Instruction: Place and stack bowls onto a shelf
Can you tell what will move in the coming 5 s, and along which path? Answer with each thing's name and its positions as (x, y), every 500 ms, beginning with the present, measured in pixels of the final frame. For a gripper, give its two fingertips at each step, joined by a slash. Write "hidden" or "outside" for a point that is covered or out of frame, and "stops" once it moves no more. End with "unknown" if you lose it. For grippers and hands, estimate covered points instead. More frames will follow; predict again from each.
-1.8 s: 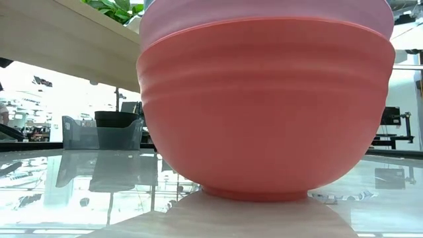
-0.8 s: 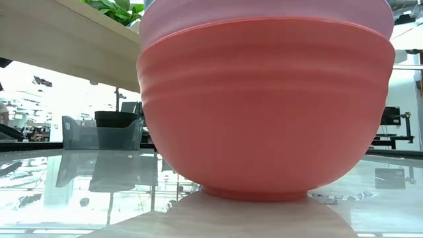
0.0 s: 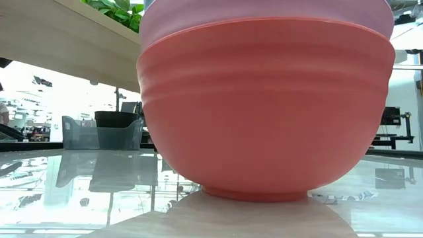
blue and white patterned dish: hidden hidden hidden hidden hidden hidden hidden hidden (162, 15) (159, 23) (157, 32)

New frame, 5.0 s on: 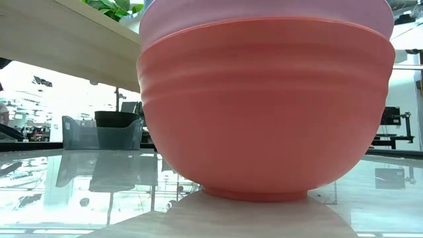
coral red bowl: (264, 106) (264, 106) (264, 106) (264, 106) (264, 106) (264, 106) (264, 106) (264, 106) (267, 106) (278, 107) (281, 109)
pink bowl: (266, 78) (266, 78) (266, 78) (266, 78) (266, 78) (266, 78) (266, 78) (266, 78) (268, 78) (279, 79) (282, 81)
blue bowl: (267, 48) (267, 48) (267, 48) (267, 48) (267, 48) (267, 48) (267, 48) (267, 48) (270, 48) (280, 48) (283, 51)
blue and white patterned dish: (157, 32) (159, 34) (165, 45) stops

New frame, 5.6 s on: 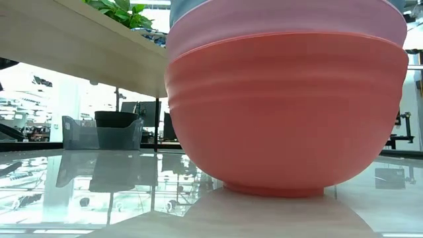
green bowl: hidden hidden hidden (107, 1) (106, 2) (95, 3) (99, 4) stops

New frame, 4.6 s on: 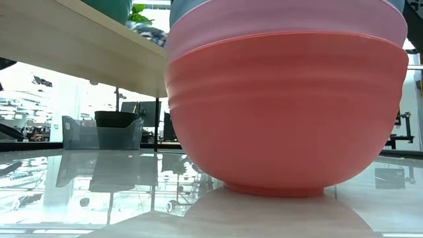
coral red bowl: (285, 112) (285, 112) (285, 112) (285, 112) (285, 112) (285, 112) (286, 112) (291, 113) stops
pink bowl: (286, 84) (286, 84) (286, 84) (286, 84) (286, 84) (286, 84) (286, 80) (287, 60) (289, 44) (294, 51) (298, 64)
blue bowl: (287, 55) (287, 55) (287, 55) (287, 55) (287, 55) (287, 55) (287, 55) hidden hidden hidden (299, 34)
blue and white patterned dish: (159, 40) (169, 40) stops

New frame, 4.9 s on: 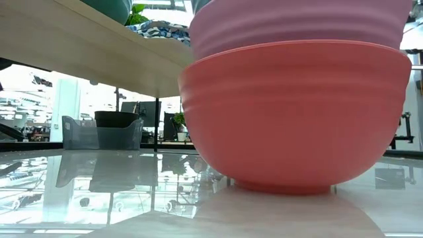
coral red bowl: (293, 114) (293, 114) (287, 116) (279, 120) (273, 122) (272, 124) (272, 124) (278, 124) (269, 125) stops
pink bowl: (298, 65) (299, 59) (282, 75) (279, 111) (273, 114) (272, 110) (272, 110) (278, 108) (270, 111) (265, 112) (269, 110)
blue bowl: (299, 34) hidden (282, 46) (281, 87) (274, 91) (272, 87) (272, 87) (278, 85) (270, 91) (266, 96) (266, 83)
black robot gripper: outside outside outside (268, 86)/(264, 89) (267, 91)/(264, 94) (271, 86)/(268, 89) (272, 87)/(268, 91) (270, 79)/(266, 86) (258, 58)/(260, 59) (256, 53)/(259, 52) (266, 69)/(263, 71)

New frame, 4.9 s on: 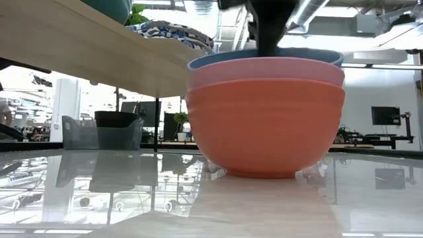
coral red bowl: (265, 126) (279, 126) stops
pink bowl: (266, 110) (280, 109) stops
blue bowl: (266, 98) (266, 25) hidden hidden hidden hidden hidden hidden hidden hidden hidden

